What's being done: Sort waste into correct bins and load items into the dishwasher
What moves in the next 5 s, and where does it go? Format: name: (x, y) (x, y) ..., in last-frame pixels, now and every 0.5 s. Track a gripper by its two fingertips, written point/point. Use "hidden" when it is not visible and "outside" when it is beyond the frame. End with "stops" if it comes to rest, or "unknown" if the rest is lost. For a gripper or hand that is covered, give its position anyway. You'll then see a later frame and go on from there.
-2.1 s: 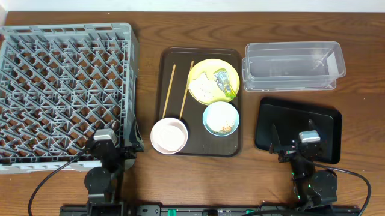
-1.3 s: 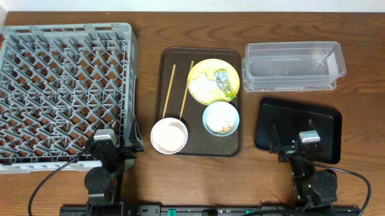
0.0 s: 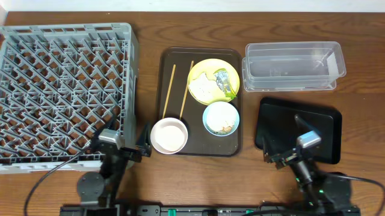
green and orange snack wrapper: (224, 83) (224, 83) (224, 83) hidden hidden (226, 51) hidden (312, 72) (312, 72) hidden hidden
crumpled white napkin: (203, 88) (203, 88) (203, 88) (203, 88) (203, 88) (203, 88) (203, 88) (203, 88) hidden (274, 38) (271, 58)
left gripper: (114, 117)/(147, 124) (136, 116)/(152, 113) (149, 107)/(153, 103) stops
right gripper: (264, 137)/(297, 115) (253, 113)/(263, 107) (239, 89)/(244, 85) (215, 92)/(223, 79) (224, 71)/(228, 63) (254, 63)/(256, 57) (247, 74)/(251, 66) (204, 85)/(209, 75) (206, 84)/(209, 77) (269, 46)/(272, 41) (238, 82)/(243, 75)

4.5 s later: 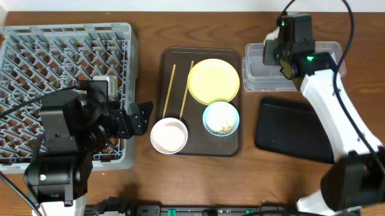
crumpled white napkin: (274, 37) (271, 56) (269, 72) stops
light blue bowl: (221, 119) (221, 119) (221, 119) (221, 119) (223, 118) (230, 116) (258, 111) (283, 118) (286, 114) (284, 109) (285, 107)
rice and food scraps: (221, 121) (221, 121) (221, 121) (221, 120) (223, 119) (230, 118) (259, 114) (288, 122) (292, 122) (290, 124) (288, 127)
right gripper: (271, 43)/(274, 39) (240, 79)/(245, 72) (213, 111)/(220, 103) (203, 122)/(212, 118) (205, 122)/(211, 119) (212, 119)/(216, 117) (241, 108)/(245, 106) (273, 110)/(276, 110) (281, 108)/(283, 111) (281, 104)/(283, 106) (283, 102)/(286, 104)

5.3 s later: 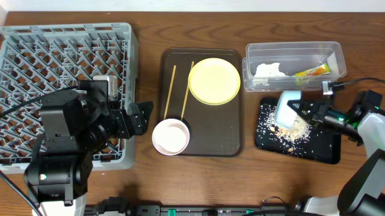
light blue bowl: (288, 109) (291, 111) (288, 113) (283, 112) (271, 114) (231, 115) (218, 123) stops
left gripper: (149, 107)/(153, 103) (149, 107)/(153, 103) (149, 107)/(153, 103) (149, 107)/(153, 103) (149, 107)/(153, 103) (149, 107)/(153, 103) (149, 107)/(153, 103) (154, 120)/(157, 117) (142, 132)/(145, 133) (130, 139)/(133, 142) (131, 139)/(134, 143)
right gripper: (287, 103)/(289, 105) (291, 105)/(293, 107) (288, 107)/(290, 109) (282, 106)/(285, 109) (267, 110)/(270, 112) (218, 121)/(222, 120) (204, 130)/(210, 127) (221, 114)/(227, 111) (217, 112)/(222, 106) (190, 128)/(196, 127) (183, 129)/(187, 131)

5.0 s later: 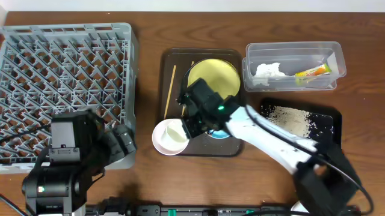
white cup: (174, 134) (202, 98) (192, 110) (181, 117) (183, 114) (182, 110) (143, 125) hidden hidden hidden hidden
left gripper: (131, 139)/(134, 143) (177, 115)/(179, 112) (178, 118)/(180, 119) (177, 122)/(180, 123) (177, 121)/(180, 122) (177, 116)/(180, 116) (143, 126)/(147, 130) (109, 136)/(114, 140) (106, 140)/(119, 143) (102, 140)/(119, 143) (119, 132)/(132, 137)
right gripper: (183, 129)/(187, 131) (212, 91)/(215, 94) (207, 94)/(209, 98) (192, 98)/(196, 103) (196, 94)/(202, 108) (196, 85)/(201, 101) (216, 110)/(221, 108) (211, 118)/(216, 115) stops

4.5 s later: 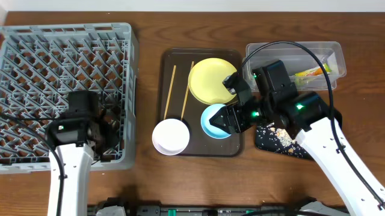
left gripper: (102, 140)/(119, 143) (119, 132)/(132, 137) (136, 125)/(144, 131) (153, 118)/(156, 125) (160, 108)/(166, 113) (166, 99)/(175, 101) (167, 97)/(179, 99) stops
right gripper: (209, 121)/(215, 117) (210, 118)/(215, 115) (210, 116)/(215, 113) (210, 114)/(215, 111) (210, 114)/(215, 111) (210, 115)/(215, 111) (249, 96)/(253, 99) (259, 91)/(263, 96) (259, 90)/(263, 96) (261, 123)/(280, 115) (253, 140)/(283, 121)

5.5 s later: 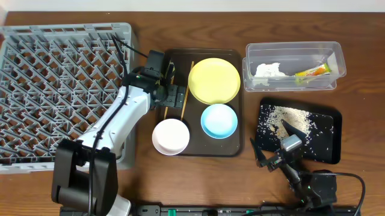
left gripper: (167, 97)/(180, 99) (167, 96)/(180, 99) (167, 96)/(181, 99) (166, 96)/(181, 99) (167, 89)/(176, 90) (167, 88)/(173, 90) (166, 88)/(170, 89) (134, 85)/(138, 86) (128, 86)/(135, 88) (165, 90)/(176, 93) (178, 98)/(189, 101)

